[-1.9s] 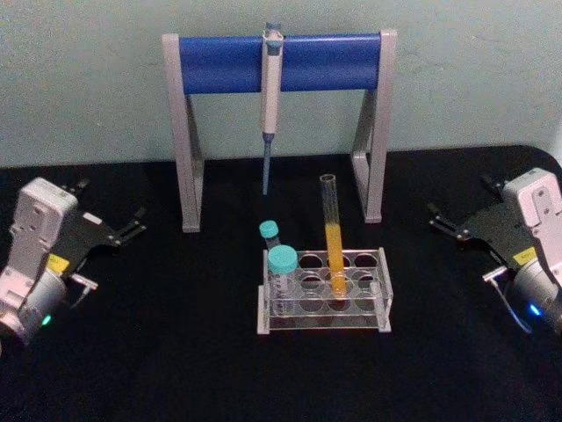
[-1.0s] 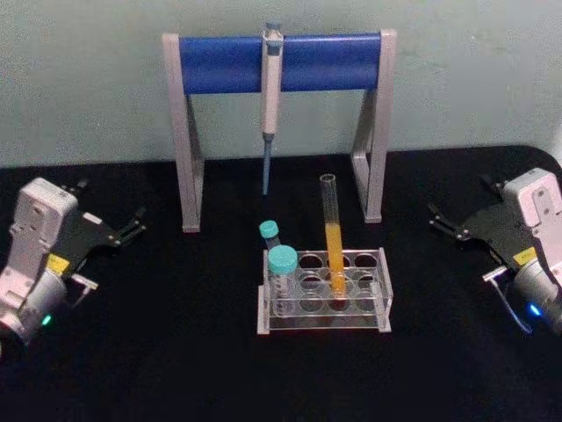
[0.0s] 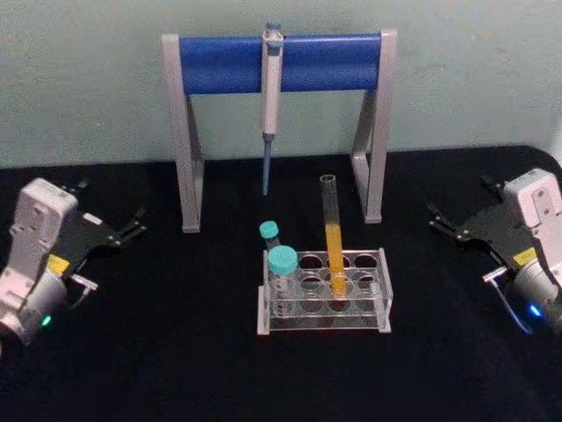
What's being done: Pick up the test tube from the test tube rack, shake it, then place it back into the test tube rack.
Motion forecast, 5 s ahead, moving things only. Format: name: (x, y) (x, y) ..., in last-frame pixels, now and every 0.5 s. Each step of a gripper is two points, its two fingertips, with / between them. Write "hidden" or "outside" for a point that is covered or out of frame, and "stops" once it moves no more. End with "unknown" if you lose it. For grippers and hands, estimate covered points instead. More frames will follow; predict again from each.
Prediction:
robot's right gripper: (437, 215)/(487, 187) (437, 215)/(487, 187) (437, 215)/(487, 187) (416, 225)/(463, 196) (382, 250)/(423, 218) (343, 264)/(380, 229) (319, 253)/(355, 220) (309, 251)/(345, 218) (308, 253)/(344, 220) (311, 249)/(341, 222) (319, 241)/(333, 229)

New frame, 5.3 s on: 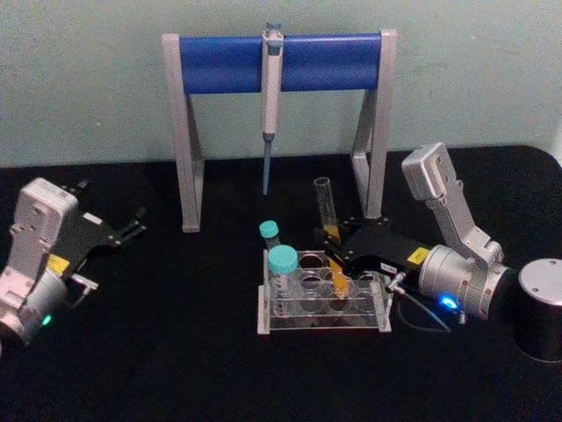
glass test tube with orange liquid: (332, 237) (333, 236) (339, 229) (346, 207) (350, 184) (360, 172) (375, 190) (355, 203) (352, 182) (365, 179) (374, 196)
robot's right gripper: (323, 239)/(332, 231) (323, 239)/(332, 231) (330, 227)/(339, 219) (337, 205)/(346, 197) (339, 178)/(349, 170) (345, 170)/(355, 161) (375, 187)/(385, 178) (339, 218)/(348, 208) (341, 176)/(351, 168) (355, 170)/(366, 162) (373, 188)/(384, 179)

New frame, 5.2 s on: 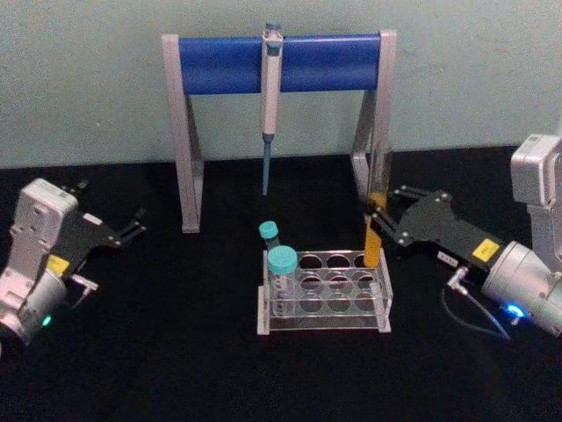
glass test tube with orange liquid: (378, 203) (355, 193) (349, 182) (359, 180) (363, 189) (340, 206) (338, 191) (348, 174) (353, 175) (354, 182) (355, 189)
robot's right gripper: (366, 208)/(376, 199) (324, 211)/(333, 201) (341, 177)/(352, 169) (347, 176)/(358, 168) (367, 191)/(378, 182) (338, 225)/(347, 215) (322, 187)/(331, 179) (343, 174)/(353, 167) (343, 174)/(353, 167) (343, 173)/(353, 166) (344, 184)/(354, 176)

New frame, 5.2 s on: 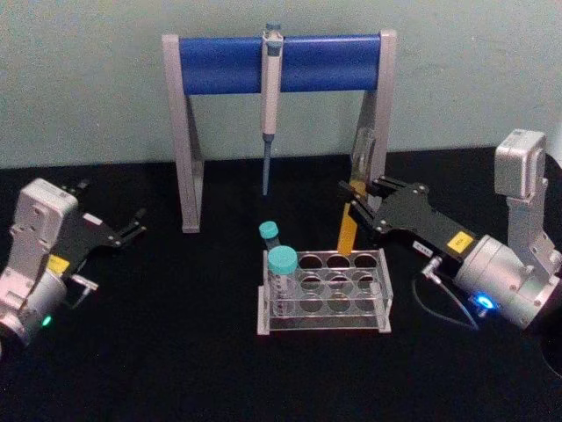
glass test tube with orange liquid: (356, 192) (353, 206) (351, 209) (350, 215) (348, 228) (346, 234) (344, 239) (343, 241) (338, 240) stops
robot's right gripper: (346, 192)/(356, 184) (344, 205)/(353, 197) (341, 207)/(351, 199) (340, 213)/(350, 205) (339, 226)/(348, 218) (337, 234)/(346, 227) (336, 242)/(345, 235) (334, 243)/(343, 235) (329, 246)/(347, 232) (321, 253)/(356, 225) (332, 255)/(371, 222)

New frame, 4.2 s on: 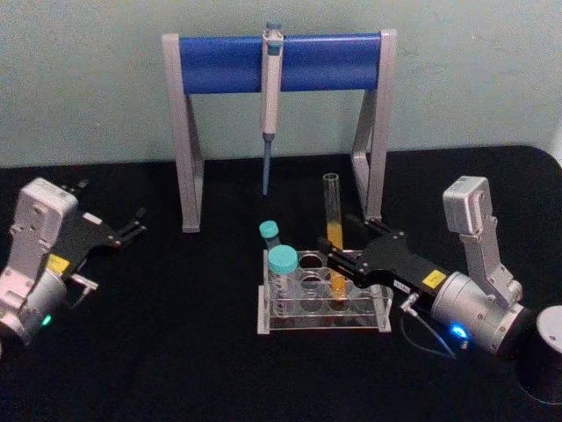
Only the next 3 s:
robot's right gripper: (325, 249)/(350, 228) (320, 255)/(358, 224) (359, 251)/(399, 219) (415, 248)/(465, 227) (407, 272)/(454, 253) (402, 275)/(449, 255) (402, 274)/(449, 254)

